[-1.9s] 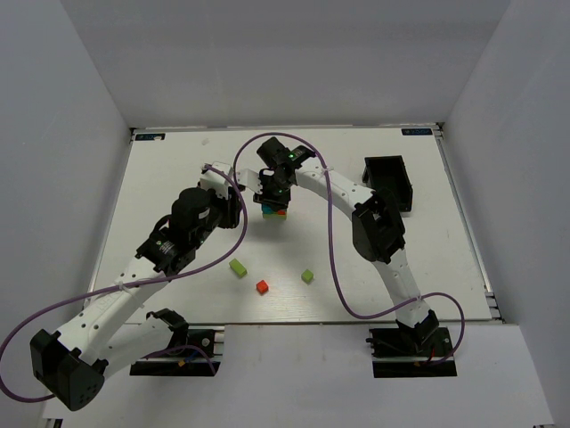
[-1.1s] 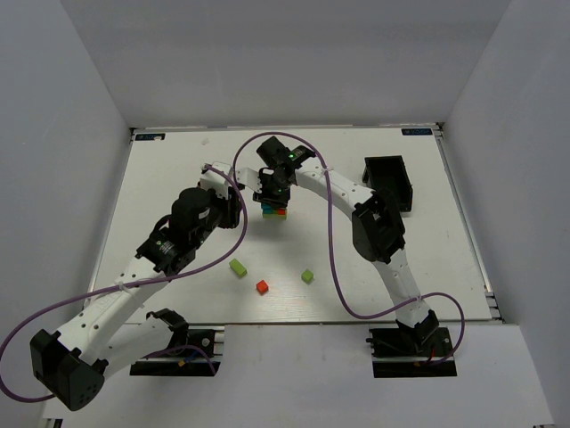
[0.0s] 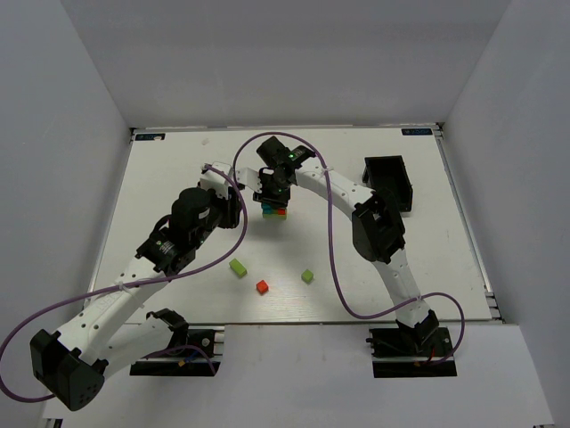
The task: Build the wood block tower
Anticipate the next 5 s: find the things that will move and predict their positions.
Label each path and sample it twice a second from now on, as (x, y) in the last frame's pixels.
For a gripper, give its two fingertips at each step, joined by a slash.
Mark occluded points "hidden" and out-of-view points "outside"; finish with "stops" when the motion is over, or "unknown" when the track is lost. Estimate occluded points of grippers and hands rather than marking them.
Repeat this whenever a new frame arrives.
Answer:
robot's right gripper: (274, 208)/(274, 201) (274, 208)/(274, 201) (274, 208)/(274, 201) (274, 208)/(275, 200) (274, 208)/(274, 198) (273, 215)/(274, 191) (273, 214)/(274, 190) (283, 211)/(284, 184) (310, 246)/(309, 244) (311, 282)/(293, 260) (308, 282)/(297, 268)

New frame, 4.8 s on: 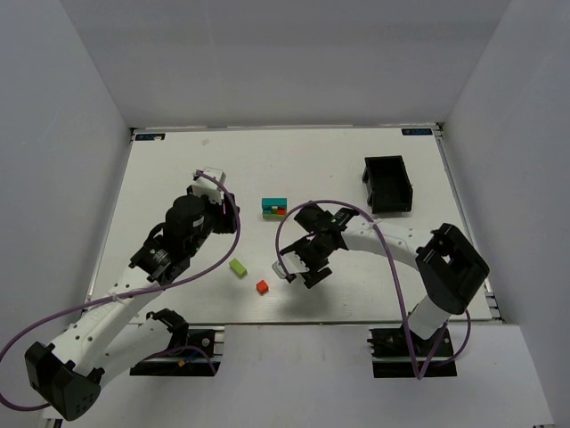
robot's right gripper: (308, 281)/(293, 262) (308, 280)/(299, 269) (311, 279)/(304, 270) (303, 268)/(299, 261) (284, 217)/(282, 209) (273, 204)/(272, 197) stops

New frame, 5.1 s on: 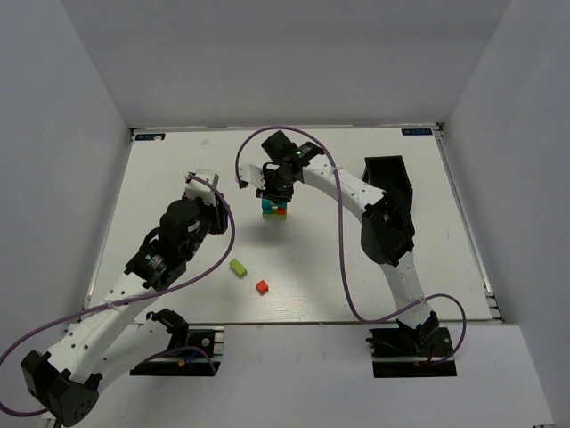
robot's left gripper: (216, 203)/(228, 205) (216, 203)/(228, 205) (216, 203)/(228, 205) (216, 202)/(228, 205) (221, 204)/(221, 204) (195, 202)/(211, 202) (178, 201)/(196, 200) stops
robot's right gripper: (276, 202)/(275, 195) (276, 202)/(275, 194) (276, 208)/(275, 189) (275, 208)/(275, 182) (291, 209)/(294, 180) (273, 236)/(273, 236) (234, 275)/(239, 259) (231, 271)/(238, 258) (234, 267)/(241, 255) stops

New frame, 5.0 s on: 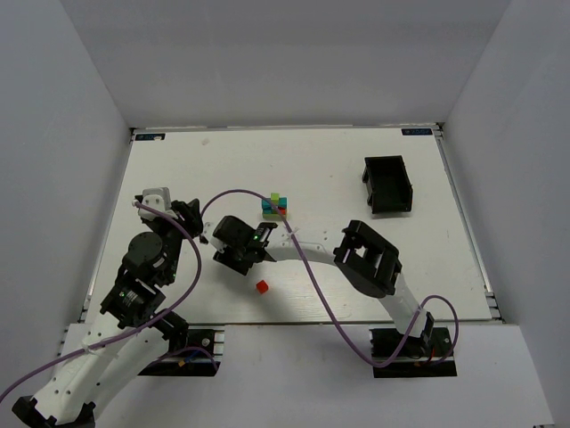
long green block: hidden hidden hidden (248, 235) hidden (273, 189) (276, 189) (276, 190) (275, 192) stops
robot's right gripper: (237, 268)/(243, 256) (238, 267)/(243, 255) (241, 265)/(244, 258) (247, 239)/(250, 232) (266, 210)/(267, 201) (272, 191)/(272, 183) (277, 191)/(277, 184) (275, 194)/(275, 187) stops

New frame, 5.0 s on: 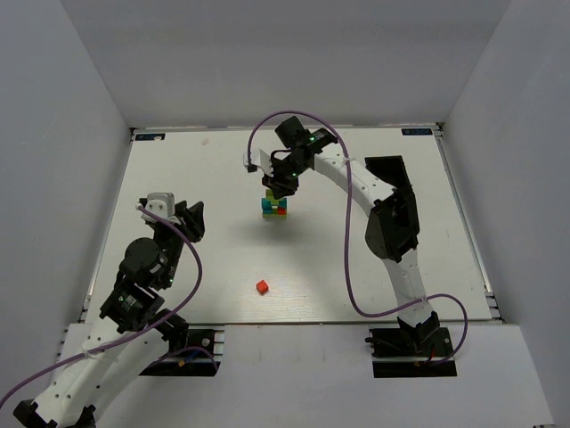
robot's left gripper: (187, 200)/(201, 201) (187, 200)/(201, 201) (187, 200)/(201, 201) (187, 200)/(201, 201) (187, 200)/(201, 201) (187, 200)/(201, 201) (187, 200)/(201, 201) (187, 200)/(201, 201) (187, 200)/(201, 201) (223, 207)/(229, 209) (194, 199)/(211, 202)
robot's right gripper: (275, 197)/(275, 190) (275, 197)/(275, 190) (276, 197)/(276, 190) (276, 197)/(275, 190) (275, 198)/(275, 191) (275, 198)/(274, 191) (275, 201)/(274, 189) (274, 207)/(273, 183) (274, 193)/(274, 165) (281, 250)/(278, 242) (270, 288)/(264, 279)

